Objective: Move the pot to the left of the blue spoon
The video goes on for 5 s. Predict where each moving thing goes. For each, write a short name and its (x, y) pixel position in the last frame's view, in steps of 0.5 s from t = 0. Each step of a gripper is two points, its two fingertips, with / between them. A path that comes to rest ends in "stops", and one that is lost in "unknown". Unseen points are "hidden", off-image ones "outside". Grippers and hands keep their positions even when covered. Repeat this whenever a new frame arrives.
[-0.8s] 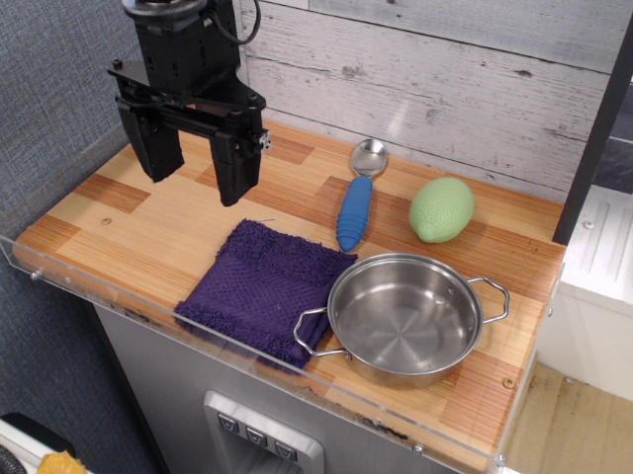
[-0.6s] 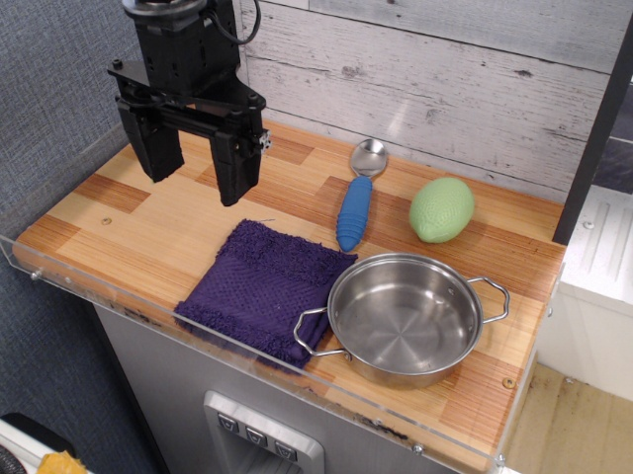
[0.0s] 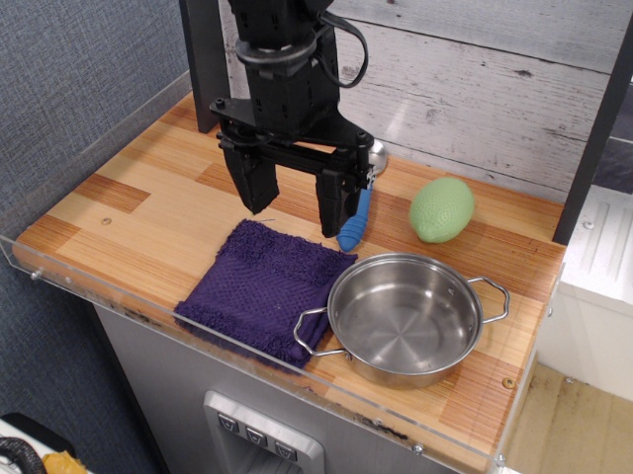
silver metal pot: (405, 320) (405, 319) (408, 315) (416, 312) (450, 309) (425, 233) (316, 161) (255, 146) (240, 156) stops
black robot gripper: (262, 207)/(334, 231) (318, 223)/(373, 257) (359, 246)/(404, 278) (396, 273)/(422, 294) (405, 279)/(418, 288) (367, 219)/(379, 223) (262, 156)/(273, 158) (204, 145)/(215, 146) (189, 157)/(200, 158) (171, 139)/(203, 144) (145, 45)/(208, 55)

